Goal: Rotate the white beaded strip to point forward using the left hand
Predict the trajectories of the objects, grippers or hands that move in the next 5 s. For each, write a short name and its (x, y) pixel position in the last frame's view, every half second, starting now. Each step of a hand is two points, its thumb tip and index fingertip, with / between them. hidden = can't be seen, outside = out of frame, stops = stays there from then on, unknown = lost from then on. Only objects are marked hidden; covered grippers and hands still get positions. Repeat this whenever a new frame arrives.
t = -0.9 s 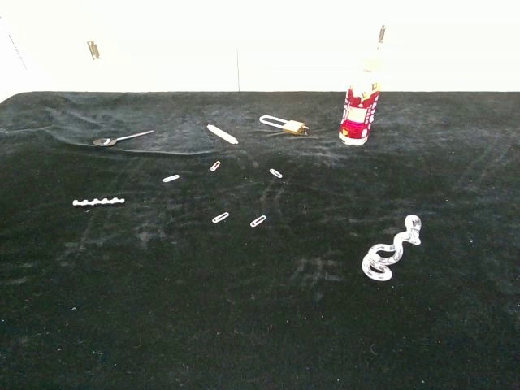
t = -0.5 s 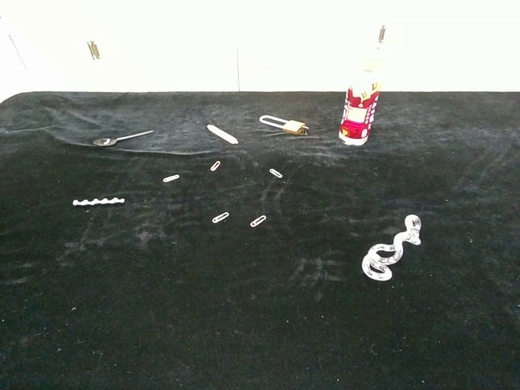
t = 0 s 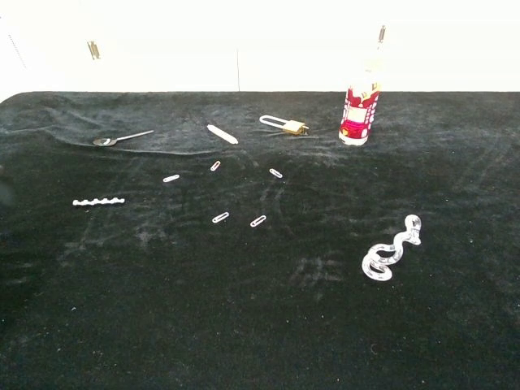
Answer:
white beaded strip: (98, 202) (98, 202) (98, 202) (99, 201) (101, 196) (118, 187) (168, 189) (218, 195) (233, 200) (165, 186) (117, 185)
left robot hand: (0, 227)/(11, 202) (106, 200)/(111, 184) (101, 199)/(104, 186) (100, 204)/(98, 194) (102, 203)/(94, 196) (119, 195)/(110, 187) (168, 198)/(159, 190) (218, 203)/(209, 196) (233, 207)/(224, 200) (165, 194)/(155, 186) (118, 194)/(109, 185)

